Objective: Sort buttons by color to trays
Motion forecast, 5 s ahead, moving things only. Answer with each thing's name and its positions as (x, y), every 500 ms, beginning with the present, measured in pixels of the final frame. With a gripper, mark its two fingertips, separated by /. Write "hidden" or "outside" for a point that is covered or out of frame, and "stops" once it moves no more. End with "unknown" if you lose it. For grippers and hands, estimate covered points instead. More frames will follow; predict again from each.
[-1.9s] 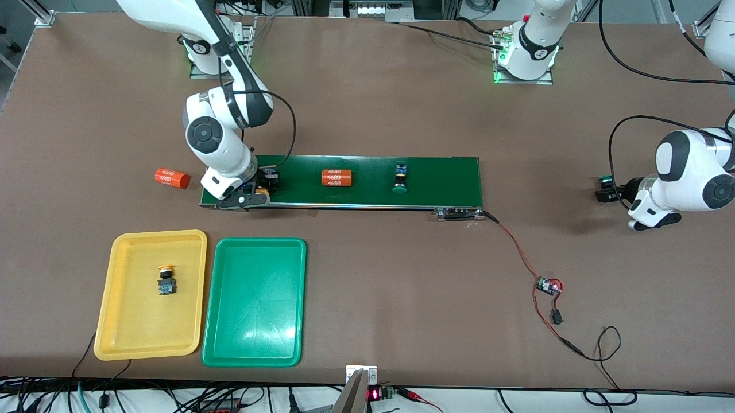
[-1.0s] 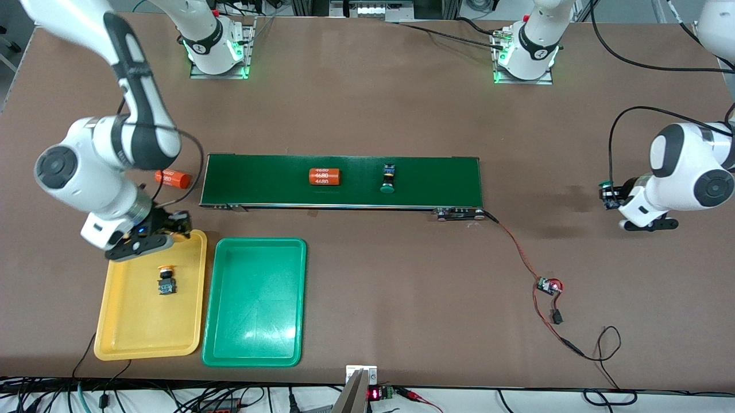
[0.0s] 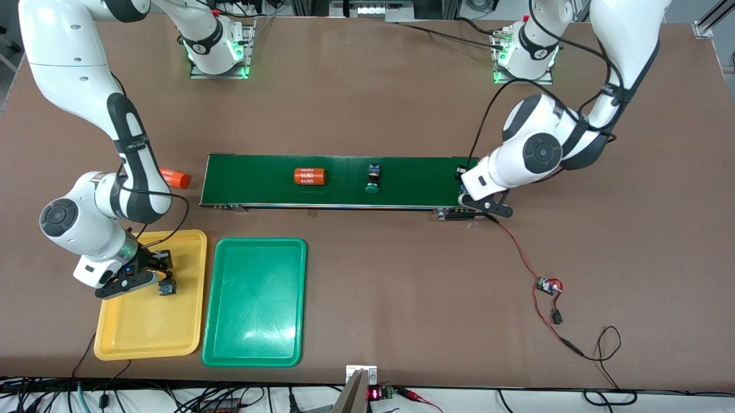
orange cylinder: (309, 177) (302, 177) (295, 177) (287, 176) (280, 176) hidden hidden (258, 176) (252, 176) (248, 176) hidden
green push button: (373, 178) (366, 178) (359, 178) (351, 178) (343, 178) (336, 178) (329, 178) (324, 177) (322, 178) (304, 189) (271, 213)
green push button: (463, 179) (444, 177) (445, 182) (440, 183) (433, 184) (426, 184) (419, 184) (412, 184) (406, 184) (398, 184) (391, 184)
robot's left gripper: (461, 181)/(474, 185) (442, 176)/(455, 180) (442, 182)/(468, 188) (491, 199)/(527, 202) (589, 193)/(634, 192) (634, 177)/(684, 176) (627, 175)/(675, 175) (633, 175)/(683, 175) (637, 171)/(686, 172) (643, 171)/(692, 172) (643, 171)/(692, 172)
robot's right gripper: (154, 278)/(167, 273) (147, 279)/(171, 271) (143, 281)/(175, 271) (179, 250)/(212, 247) (257, 205)/(289, 207) (282, 187)/(313, 189) (290, 180)/(321, 185) (295, 177)/(326, 181) (300, 182)/(324, 184) (295, 195)/(306, 195) (249, 225)/(261, 225)

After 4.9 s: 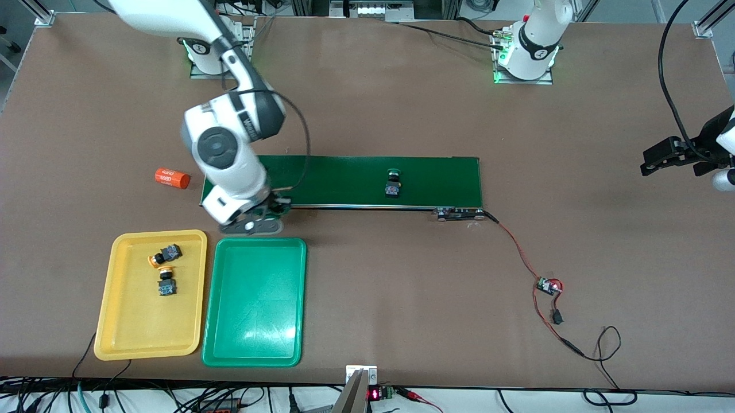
orange cylinder: hidden hidden (227, 174) hidden hidden (206, 174) (195, 180) (191, 201) stops
green push button: (277, 204) (251, 243) (241, 267) stops
green push button: (393, 184) (386, 184) (379, 184) (373, 183) (365, 182) (359, 182) (352, 182) (345, 182) (338, 182) (331, 181) (326, 181)
robot's right gripper: (263, 217)/(275, 216) (224, 258)/(236, 257) (231, 276)/(242, 275) (223, 277)/(248, 275) (216, 264)/(249, 261) (210, 225)/(244, 225) (252, 193)/(285, 195) (281, 184)/(313, 186) (292, 182)/(323, 183) stops

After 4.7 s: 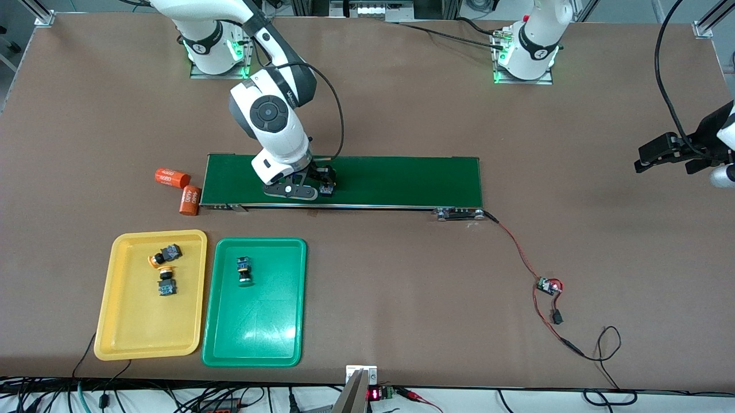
green push button: (327, 181) (324, 181) (321, 180) (314, 186) (293, 215) (265, 265) (253, 274) (261, 275) (272, 274) stops
robot's right gripper: (293, 181)/(324, 185) (294, 182)/(325, 185) (295, 183)/(325, 185) (301, 188)/(315, 188) (274, 227)/(290, 226) (250, 277)/(266, 275) (239, 287)/(254, 285) (244, 289)/(258, 287) (259, 284)/(273, 282) (252, 289)/(284, 285) (234, 284)/(267, 280)

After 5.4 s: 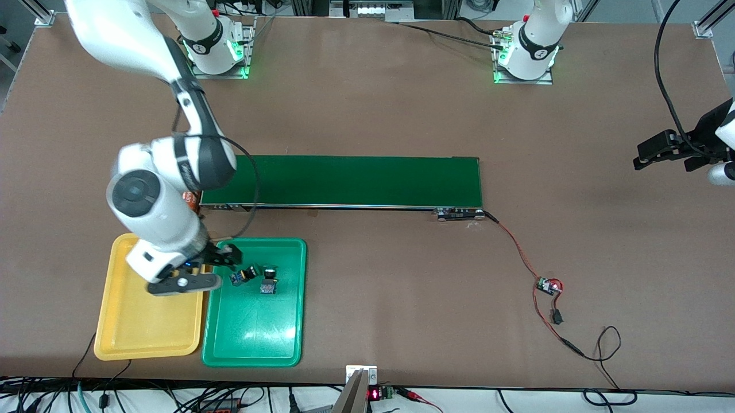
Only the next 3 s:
robot's right gripper: (192, 272)/(231, 268) (110, 225)/(157, 220) (91, 186)/(142, 181) (71, 175)/(121, 171) (68, 154)/(119, 149) (76, 154)/(126, 148) (76, 154)/(126, 148)

